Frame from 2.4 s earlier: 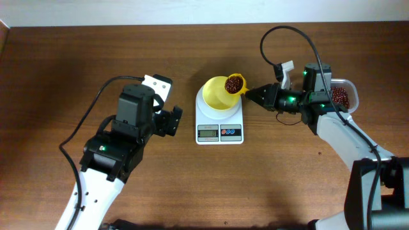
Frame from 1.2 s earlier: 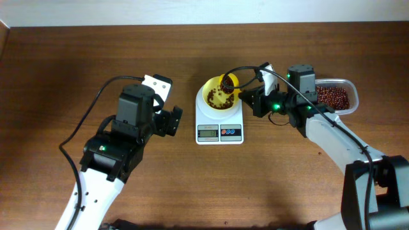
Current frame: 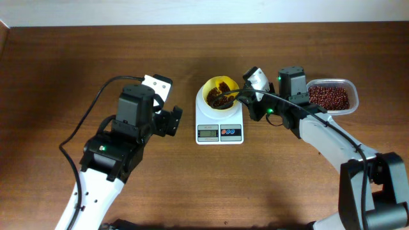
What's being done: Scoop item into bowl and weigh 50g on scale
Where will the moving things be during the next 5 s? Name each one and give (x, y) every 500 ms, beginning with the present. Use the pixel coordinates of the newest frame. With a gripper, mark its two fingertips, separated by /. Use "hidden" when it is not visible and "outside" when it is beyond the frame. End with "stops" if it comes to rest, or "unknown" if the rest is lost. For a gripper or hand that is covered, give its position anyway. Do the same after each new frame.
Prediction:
yellow measuring scoop: (232, 89) (232, 88) (235, 87) (234, 86) (234, 86) (234, 86) (233, 86) (232, 84) hidden (328, 99) (343, 102)
robot's right gripper: (237, 97)/(237, 96) (237, 96)/(237, 95) (239, 94)/(239, 94) (238, 94)/(238, 94) (238, 94)/(238, 94) (238, 93)/(238, 93) (236, 93)/(237, 93) (241, 83)/(241, 83) (343, 104)/(343, 104) (322, 109)/(323, 109) (340, 108)/(340, 108)

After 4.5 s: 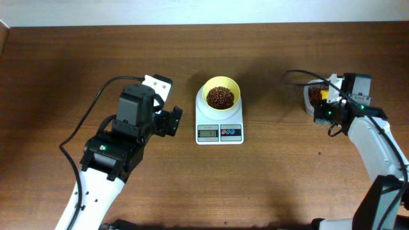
yellow measuring scoop: (327, 98) (344, 103) (329, 93) (250, 89) (236, 85) (236, 83) (233, 82) (236, 74) (294, 89) (333, 98) (311, 94)
robot's right gripper: (322, 109)/(322, 109) (339, 108)/(339, 108) (327, 99)/(327, 99) (241, 97)/(241, 97) (241, 91)/(241, 91) (237, 91)/(237, 91) (236, 91)/(236, 91) (236, 92)/(236, 92) (336, 98)/(336, 98) (331, 106)/(331, 106) (317, 91)/(317, 91)

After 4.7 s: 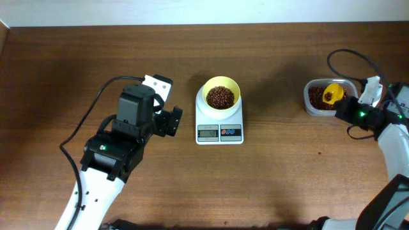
yellow measuring scoop: (340, 99) (291, 91) (243, 83) (235, 83) (240, 72) (260, 65) (325, 77) hidden hidden (305, 175) (306, 143)
robot's right gripper: (335, 104)/(335, 104) (261, 83)/(261, 83) (235, 87)/(235, 87) (238, 91)/(238, 91) (231, 87)/(231, 87) (263, 64)/(263, 64) (329, 88)/(329, 88) (344, 99)/(345, 99) (302, 147)/(302, 147) (304, 182)/(304, 182) (305, 151)/(305, 151)

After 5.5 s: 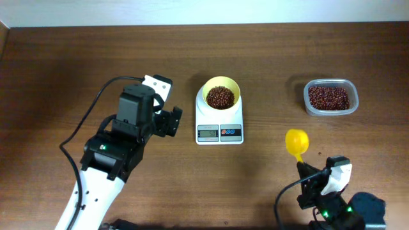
yellow measuring scoop: (299, 149) (303, 140) (306, 131) (306, 130) (301, 143) (304, 144) (291, 151) stops
robot's right gripper: (300, 161)/(300, 161) (294, 166)/(294, 166) (304, 148)/(305, 148) (306, 138)/(306, 138) (297, 151)/(298, 151) (294, 138)/(302, 156) (297, 135)/(311, 143) (285, 141)/(316, 137) (290, 140)/(323, 136) stops

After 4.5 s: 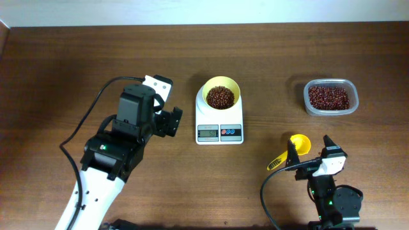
robot's left gripper: (141, 98)/(175, 109) (141, 98)/(175, 109) (139, 132)/(172, 143) (105, 155)/(144, 158) (116, 137)/(153, 142) (110, 140)/(144, 140) stops

